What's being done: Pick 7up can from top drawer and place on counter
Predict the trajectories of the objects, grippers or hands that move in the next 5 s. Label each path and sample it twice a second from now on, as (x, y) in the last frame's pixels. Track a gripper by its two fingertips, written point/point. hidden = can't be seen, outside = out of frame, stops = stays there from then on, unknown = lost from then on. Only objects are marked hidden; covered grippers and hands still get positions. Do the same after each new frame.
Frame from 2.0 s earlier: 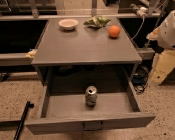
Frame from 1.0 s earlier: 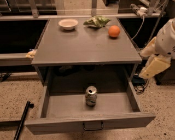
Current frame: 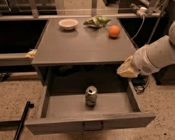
silver and green 7up can: (91, 96) (91, 96) (91, 96) (91, 96) (91, 96) (91, 96) (91, 96) (91, 96) (91, 96) (91, 96) (93, 90)
robot gripper with yellow fingers: (118, 73)/(117, 71) (116, 76)/(116, 73) (111, 80)/(111, 74) (103, 85)/(105, 75) (95, 91)/(98, 76) (91, 102)/(98, 72) (88, 105)/(96, 72) (87, 107)/(93, 74) (87, 109)/(92, 77) (87, 103)/(90, 84) (89, 94)/(92, 79)

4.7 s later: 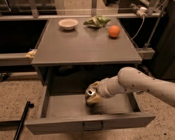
silver and green 7up can: (91, 97) (94, 87) (98, 77) (101, 63) (103, 52) (103, 45) (101, 41) (101, 40) (101, 43) stops
robot gripper with yellow fingers: (87, 101)/(89, 86) (91, 90)/(93, 76) (94, 79)/(97, 65) (97, 64)/(101, 50) (99, 52)/(105, 37) (99, 46)/(105, 32) (97, 40)/(103, 28) (97, 39)/(103, 28) (97, 42)/(102, 31) (97, 42)/(102, 32) (98, 45)/(103, 31)

